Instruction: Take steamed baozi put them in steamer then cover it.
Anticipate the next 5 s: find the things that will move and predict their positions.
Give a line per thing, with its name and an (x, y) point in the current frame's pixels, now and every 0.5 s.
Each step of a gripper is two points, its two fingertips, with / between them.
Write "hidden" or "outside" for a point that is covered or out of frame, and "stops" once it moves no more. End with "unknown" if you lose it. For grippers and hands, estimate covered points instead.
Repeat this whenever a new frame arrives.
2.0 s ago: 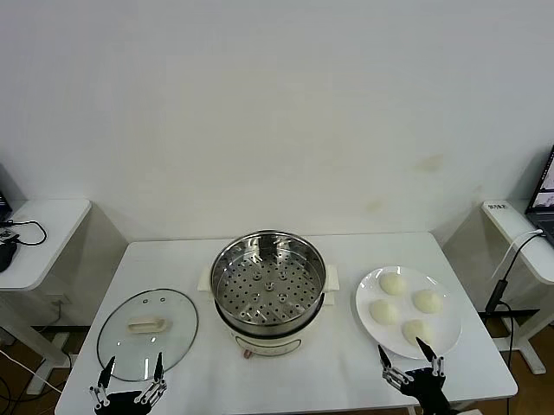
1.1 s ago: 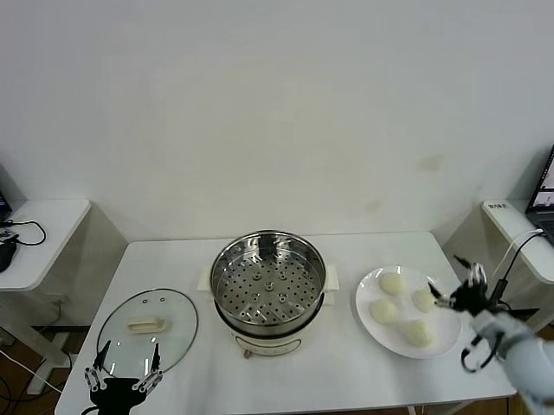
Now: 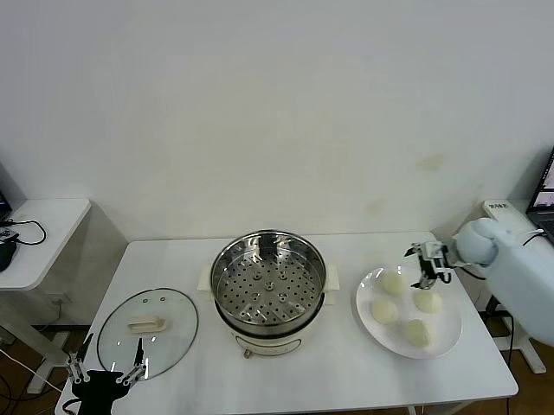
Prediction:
white baozi: (393, 284) (393, 284) (392, 281) (397, 268) (376, 224) (316, 218) (275, 242) (267, 254) stops
robot's left gripper: (90, 336)/(139, 340) (86, 338)/(134, 341) (83, 337)/(132, 340) (90, 334)/(138, 338) (94, 331)/(141, 335) (85, 328)/(133, 331) (74, 329)/(123, 332) (71, 327)/(122, 329) (71, 323)/(122, 326) (75, 315)/(125, 319) (75, 314)/(125, 319)
robot's right gripper: (398, 264)/(403, 292) (390, 271)/(397, 296) (390, 273)/(395, 292) (397, 250)/(402, 271) (355, 202)/(361, 224) (286, 220)/(299, 241) (259, 245)/(278, 259) (256, 249)/(280, 261) (265, 225)/(292, 245) (340, 220)/(358, 251) (393, 272)/(404, 305)

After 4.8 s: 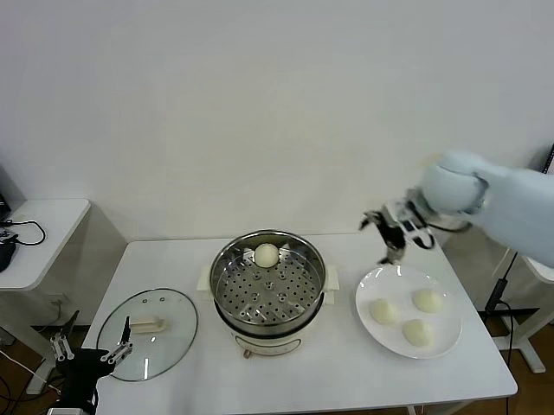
white baozi: (384, 311) (384, 311) (384, 311) (384, 311) (383, 301) (375, 257) (337, 232) (271, 249) (243, 272) (236, 278) (236, 278)
robot's left gripper: (77, 313)/(127, 318) (73, 317)/(123, 321) (68, 318)/(119, 322) (66, 318)/(117, 322) (66, 317)/(117, 321) (73, 311)/(123, 315) (70, 304)/(122, 308) (60, 299)/(114, 303) (55, 299)/(110, 302) (57, 298)/(111, 301) (68, 295)/(121, 300)
robot's right gripper: (380, 250)/(392, 284) (402, 288)/(411, 320) (392, 295)/(400, 326) (383, 300)/(389, 324) (389, 292)/(394, 314) (387, 239)/(391, 262) (316, 214)/(320, 240) (259, 249)/(263, 274) (241, 266)/(243, 290) (244, 252)/(249, 284) (316, 235)/(329, 268)

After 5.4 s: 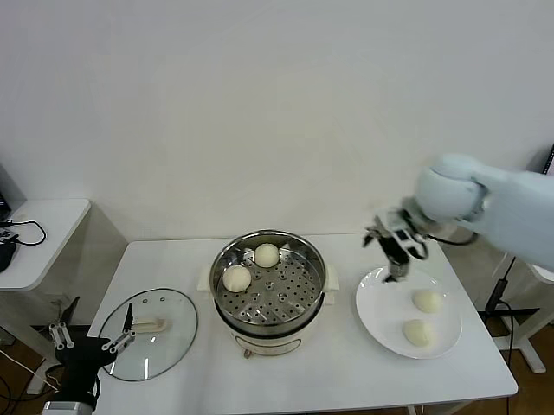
white baozi: (418, 332) (418, 332) (418, 332) (418, 332) (419, 332) (408, 293) (396, 255) (355, 261) (306, 278) (257, 296) (258, 302)
robot's left gripper: (79, 300)/(130, 305) (82, 306)/(133, 311) (80, 309)/(132, 314) (79, 309)/(131, 314) (78, 309)/(130, 314) (81, 307)/(133, 313) (82, 303)/(133, 309) (75, 303)/(127, 308) (67, 304)/(121, 308) (63, 306)/(117, 309) (62, 306)/(116, 309)
robot's right gripper: (385, 259)/(400, 293) (425, 299)/(439, 334) (424, 312)/(437, 345) (420, 316)/(431, 348) (421, 324)/(429, 347) (423, 305)/(430, 327) (395, 236)/(400, 260) (316, 214)/(325, 238) (267, 259)/(283, 280) (250, 288)/(270, 304) (247, 292)/(277, 310)

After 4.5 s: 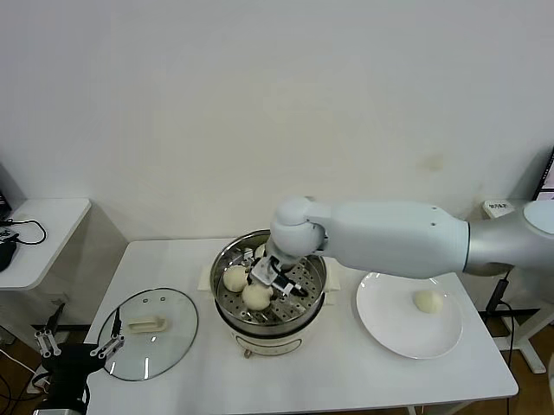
white baozi: (428, 301) (428, 301) (428, 301) (428, 301) (428, 301) (428, 301) (427, 301) (428, 296) (424, 271) (383, 234) (320, 235)
robot's left gripper: (63, 306)/(117, 309) (62, 306)/(116, 309) (62, 301)/(116, 305) (80, 296)/(131, 302) (85, 298)/(136, 305) (81, 301)/(131, 307) (77, 302)/(128, 308) (76, 303)/(126, 309) (80, 300)/(131, 306) (82, 296)/(133, 302) (77, 296)/(128, 302)
robot's right gripper: (250, 288)/(270, 304) (247, 292)/(277, 310) (279, 250)/(303, 278) (375, 245)/(387, 279) (427, 273)/(436, 306) (439, 283)/(444, 314) (428, 288)/(432, 316) (427, 292)/(429, 312) (429, 258)/(431, 280) (380, 211)/(381, 236) (312, 228)/(313, 254)

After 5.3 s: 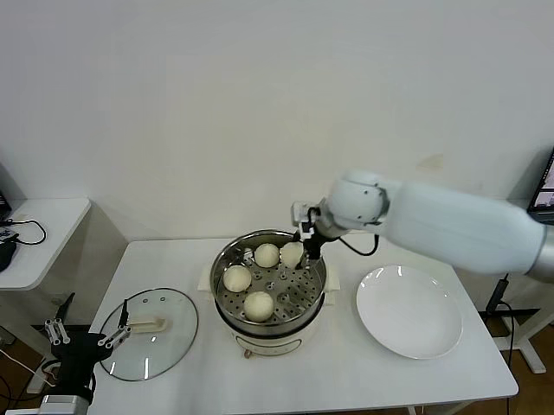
white baozi: (293, 254) (292, 275) stops
robot's left gripper: (73, 295)/(125, 301) (72, 296)/(123, 301) (73, 295)/(124, 301) (82, 293)/(132, 299) (96, 293)/(144, 298) (92, 306)/(129, 322) (117, 320)/(132, 342) (132, 315)/(139, 337) (134, 302)/(140, 324) (135, 288)/(141, 310) (139, 290)/(146, 306)
robot's right gripper: (295, 248)/(297, 273) (293, 266)/(294, 290) (292, 251)/(293, 284) (300, 213)/(291, 246) (341, 182)/(312, 204) (433, 244)/(397, 247) (482, 292)/(443, 286) (503, 315)/(462, 305) (503, 326)/(462, 315) (505, 332)/(463, 321) (503, 334)/(461, 323)

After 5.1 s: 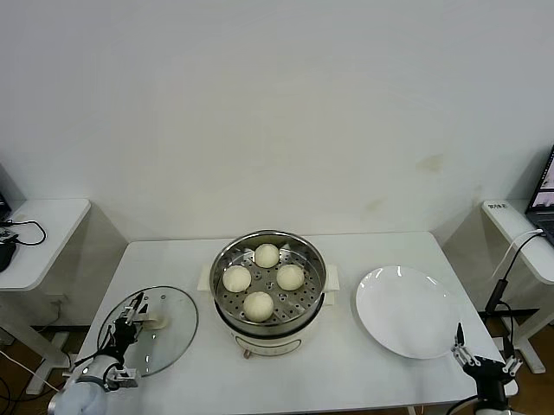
glass lid with cream handle: (147, 332) (140, 331) (120, 309) (128, 279) (192, 266) (236, 261) (261, 270) (267, 276) stops
robot's left gripper: (140, 292)/(146, 305) (139, 298)/(139, 300) (112, 274)/(113, 276) (118, 240)/(119, 242) (186, 228)/(187, 231) (232, 222)/(233, 225) (256, 232)/(257, 234) (264, 239)/(265, 241) (266, 239)/(267, 241) (265, 237)/(266, 245) (263, 231)/(266, 254)
robot's right gripper: (503, 334)/(461, 323) (497, 333)/(455, 323) (488, 331)/(448, 323) (478, 329)/(438, 323) (458, 326)/(420, 321) (438, 324)/(402, 321) (429, 324)/(394, 323) (425, 325)/(389, 323) stops

